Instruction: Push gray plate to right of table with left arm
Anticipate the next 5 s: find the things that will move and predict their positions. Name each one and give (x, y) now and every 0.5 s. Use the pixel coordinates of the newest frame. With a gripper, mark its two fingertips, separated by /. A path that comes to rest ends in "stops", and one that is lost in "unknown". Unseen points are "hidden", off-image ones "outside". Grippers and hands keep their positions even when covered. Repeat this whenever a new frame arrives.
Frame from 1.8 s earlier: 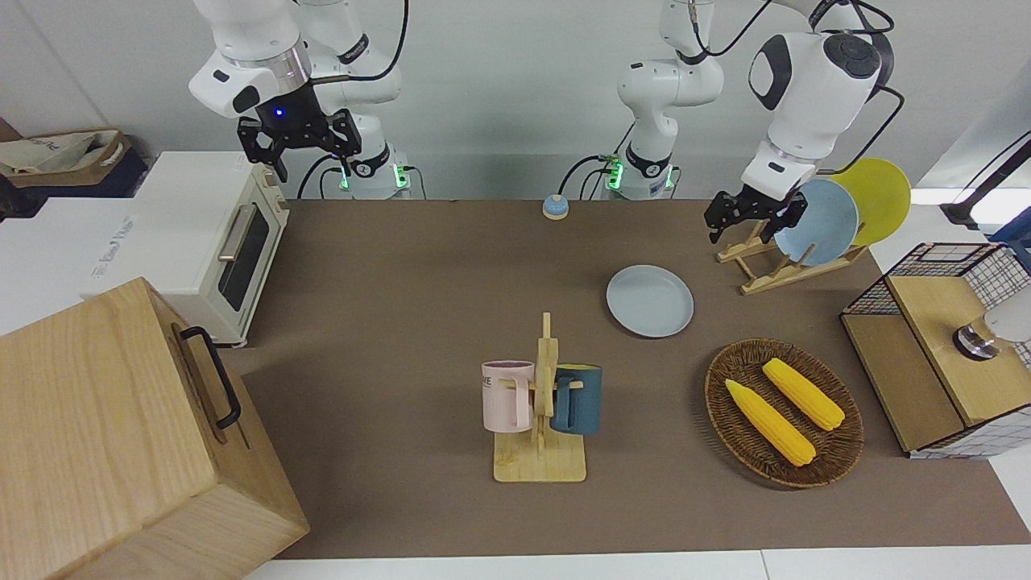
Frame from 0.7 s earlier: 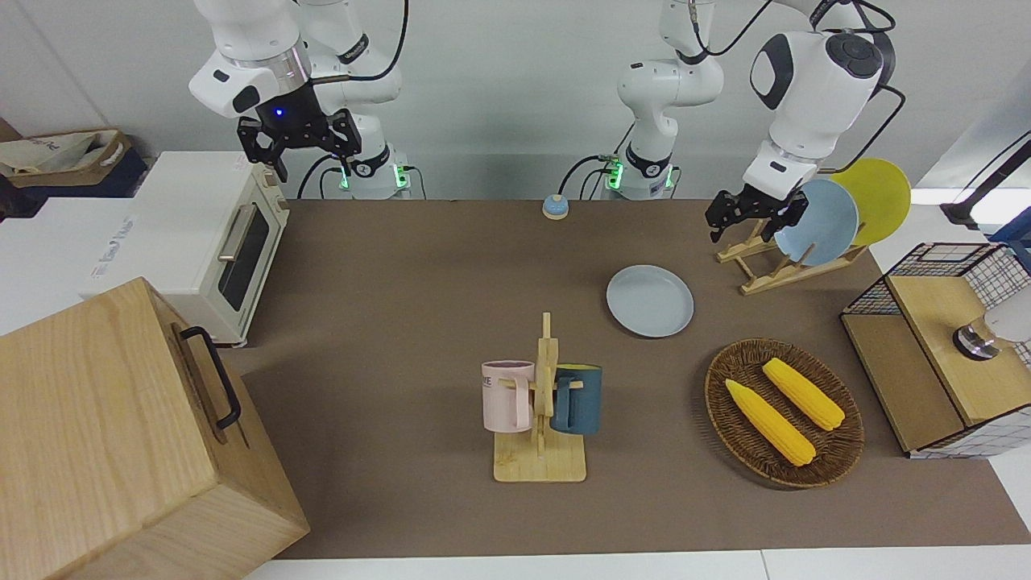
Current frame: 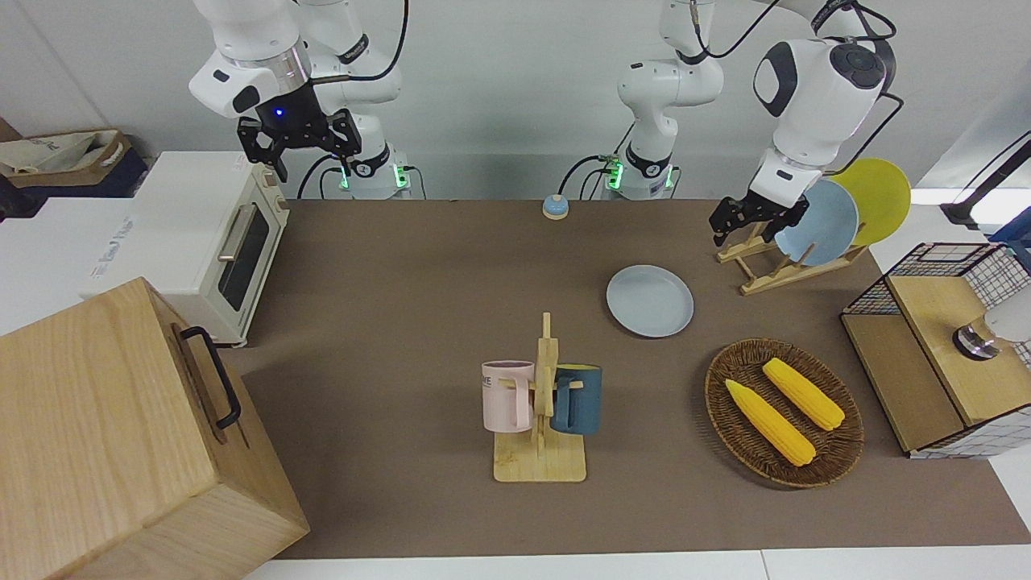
robot's left gripper: (719, 243)/(764, 239) (712, 255)/(753, 249) (711, 264)/(751, 258) (705, 271)/(743, 263) (692, 280)/(728, 272) (681, 284)/(715, 276) (676, 285)/(711, 278) (671, 290)/(705, 283) (677, 291)/(700, 287) (688, 290)/(691, 289) (686, 289)/(687, 289)

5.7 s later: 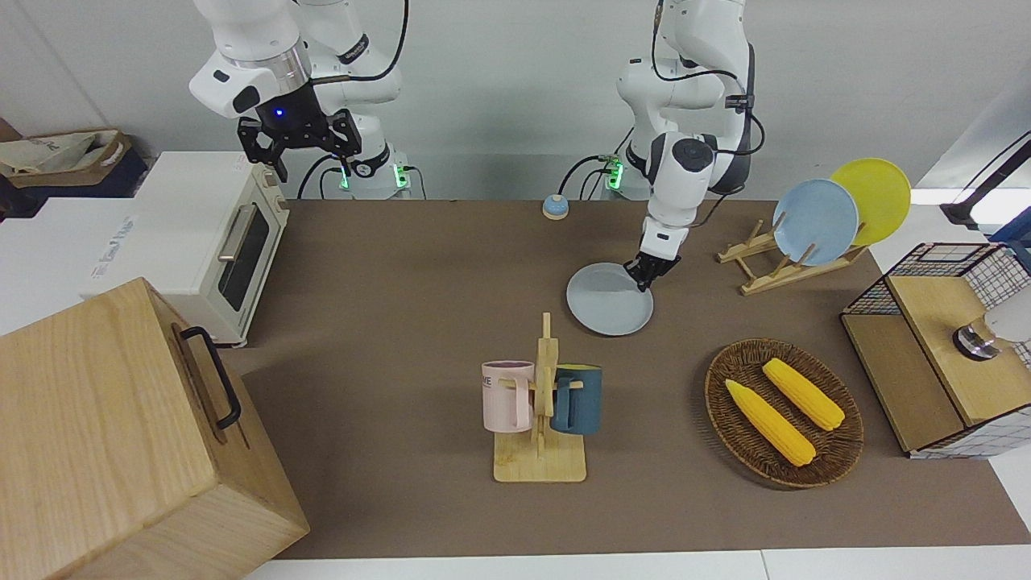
gray plate: (611, 300) (592, 301) (559, 304) (517, 307) (485, 309) (457, 309) (435, 305) (414, 300) (405, 301) stops
robot's left gripper: (647, 289)/(649, 289) (612, 290)/(614, 290) (573, 293)/(574, 293) (540, 296)/(541, 296) (513, 295)/(515, 295) (479, 291)/(481, 291) (463, 286)/(465, 286) (445, 288)/(447, 288) (441, 291)/(447, 289) (436, 299)/(466, 286) (453, 289)/(489, 270)

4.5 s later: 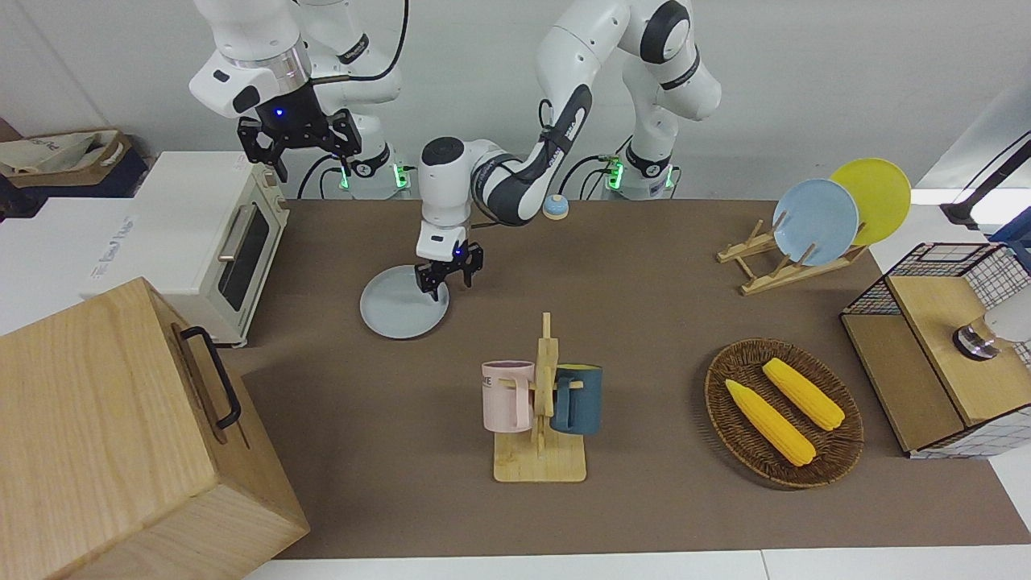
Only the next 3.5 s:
robot's left gripper: (437, 299)/(467, 286) (456, 288)/(491, 269) (503, 279)/(542, 258) (563, 255)/(608, 238) (643, 212)/(694, 202) (709, 165)/(763, 160) (750, 175)/(802, 173) (741, 195)/(791, 194)

